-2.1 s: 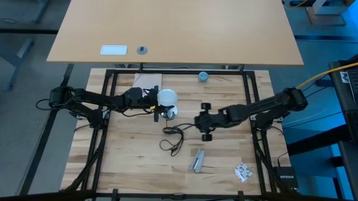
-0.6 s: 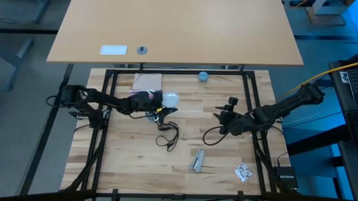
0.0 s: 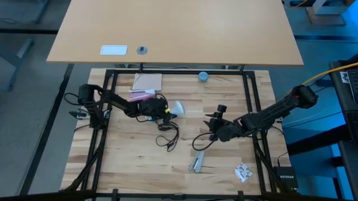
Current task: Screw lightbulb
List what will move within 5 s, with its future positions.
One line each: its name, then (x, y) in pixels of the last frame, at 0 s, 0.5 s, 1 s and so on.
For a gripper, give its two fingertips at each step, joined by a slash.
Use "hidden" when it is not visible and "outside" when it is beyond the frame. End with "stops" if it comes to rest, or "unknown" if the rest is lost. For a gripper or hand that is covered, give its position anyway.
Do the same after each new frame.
white light bulb: (176, 109) (176, 110) (176, 110) (175, 109) (177, 108) (178, 109) (178, 111) (178, 115) (178, 120) stops
robot's left gripper: (174, 114)/(176, 116) (174, 114)/(176, 116) (174, 114)/(176, 117) (173, 112)/(175, 116) (177, 109)/(179, 113) (176, 111)/(177, 114) (175, 111)/(177, 116) (179, 110)/(180, 117) (164, 109)/(162, 119) (150, 115)/(149, 124) (143, 114)/(141, 124)
robot's right gripper: (204, 120)/(206, 115) (200, 126)/(201, 121) (200, 126)/(201, 121) (200, 126)/(201, 121) (200, 126)/(201, 121) (200, 129)/(201, 123) stops

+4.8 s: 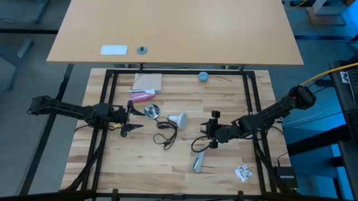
robot's left gripper: (145, 116)/(144, 125) (139, 112)/(138, 121) (139, 108)/(139, 119) stops
robot's right gripper: (200, 131)/(201, 125) (200, 131)/(201, 125) (200, 131)/(201, 125) (200, 131)/(201, 125) (200, 132)/(201, 126) (206, 127)/(207, 121) (227, 114)/(228, 108) (235, 105)/(237, 99) (237, 102)/(238, 95) (236, 111)/(236, 104) (227, 119)/(228, 112)

